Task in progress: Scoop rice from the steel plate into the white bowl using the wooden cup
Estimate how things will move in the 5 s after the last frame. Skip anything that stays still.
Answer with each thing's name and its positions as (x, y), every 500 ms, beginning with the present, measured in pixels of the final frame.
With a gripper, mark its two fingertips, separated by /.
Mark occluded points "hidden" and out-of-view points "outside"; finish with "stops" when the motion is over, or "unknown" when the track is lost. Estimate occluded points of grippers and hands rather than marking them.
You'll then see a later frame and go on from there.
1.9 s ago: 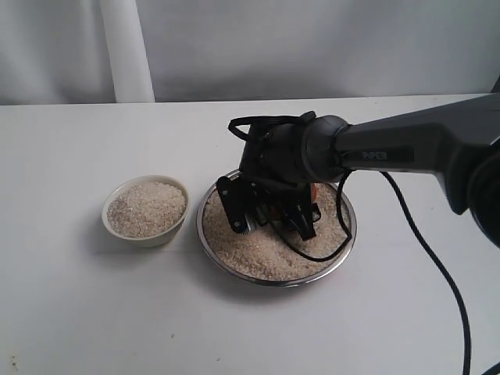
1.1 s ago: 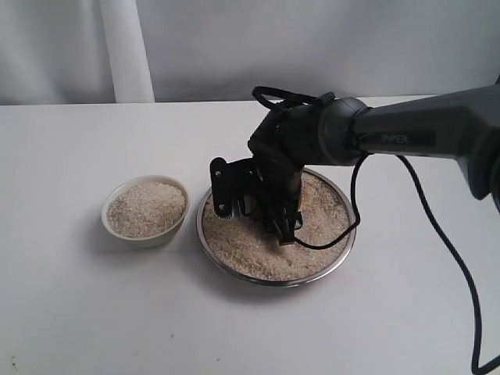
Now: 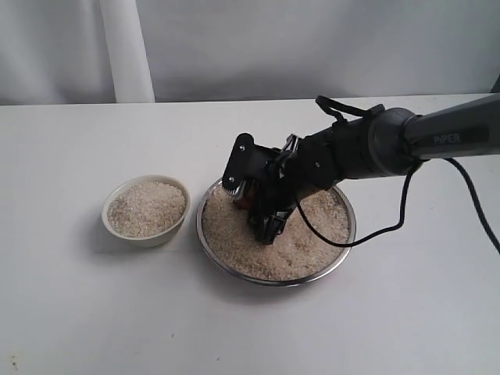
wooden cup: (258, 195) (264, 173) (240, 142) (203, 151) (163, 171) (161, 165) (161, 156) (166, 150) (172, 153) (170, 164) (170, 154)
robot's right gripper: (259, 230)/(271, 189) (262, 208)/(282, 170) (240, 167)/(266, 127) (160, 151)/(178, 102) (174, 176)/(164, 128) (180, 172)/(162, 128) (179, 163)/(156, 120) (170, 166)/(142, 124) (201, 172)/(175, 131) (195, 184)/(165, 142) (204, 173)/(168, 136)

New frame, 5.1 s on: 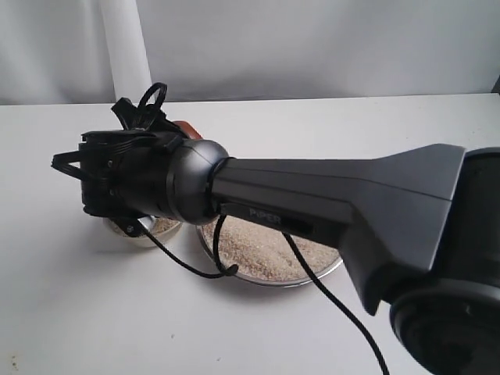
wooden cup: (170, 152) (160, 148) hidden hidden (303, 113) (307, 138) (313, 180) (315, 210) (304, 213) (292, 214) (281, 209)
robot's right gripper: (202, 166)/(165, 129) (186, 161)/(146, 122) (185, 155)/(146, 115) (212, 169)/(202, 118) (283, 138)/(293, 92) (325, 183)/(324, 138) (338, 218)/(317, 177) (334, 235)/(310, 196) (314, 247)/(294, 206) (302, 252)/(294, 209) (283, 252)/(282, 209)

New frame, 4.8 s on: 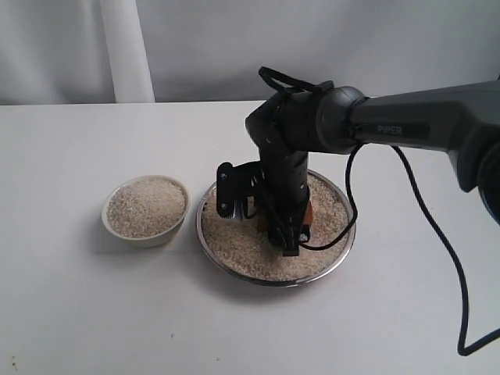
wooden cup: (284, 213) (276, 205) (294, 200) (283, 170) (204, 111) (163, 109) (170, 149) (168, 162) (168, 151) (160, 150) (151, 146)
robot's right gripper: (287, 252)/(281, 209) (272, 247)/(277, 206) (292, 233)/(309, 194) (285, 188)/(310, 150) (170, 112)/(199, 64) (149, 165)/(160, 115) (175, 173)/(168, 123) (185, 179)/(164, 133) (190, 168)/(162, 125) (180, 168)/(150, 126) (172, 158)/(137, 119)

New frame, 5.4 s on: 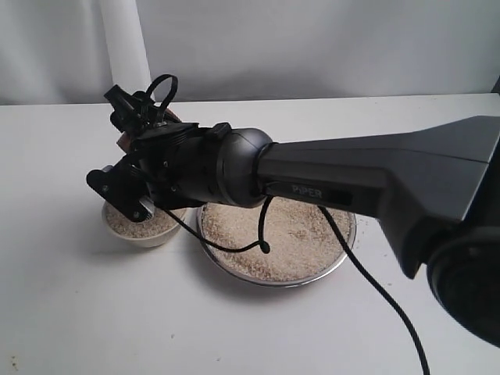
wooden cup: (152, 139) (149, 138) (152, 139) (158, 122) (164, 105) (302, 110) (440, 115) (420, 149) (401, 161) (393, 168) (385, 175)
robot's right gripper: (172, 149)/(134, 111) (170, 146)/(130, 111) (173, 146)/(128, 116) (174, 152)/(132, 118) (170, 128)/(180, 70) outside (387, 137)/(428, 110) (379, 166)/(412, 150) (369, 182)/(394, 163) (361, 199)/(379, 177) (357, 203)/(374, 181)

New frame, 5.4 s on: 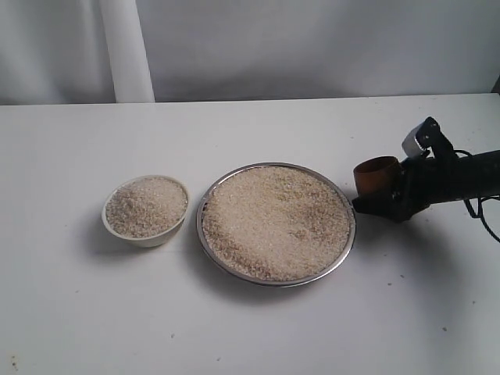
wooden cup: (378, 180) (387, 193) (396, 203) stops
robot's right gripper: (353, 204)/(369, 183) (353, 216)/(371, 187) (362, 200)/(381, 162) (367, 132)/(389, 87) (390, 30)/(393, 26) outside outside outside outside outside outside

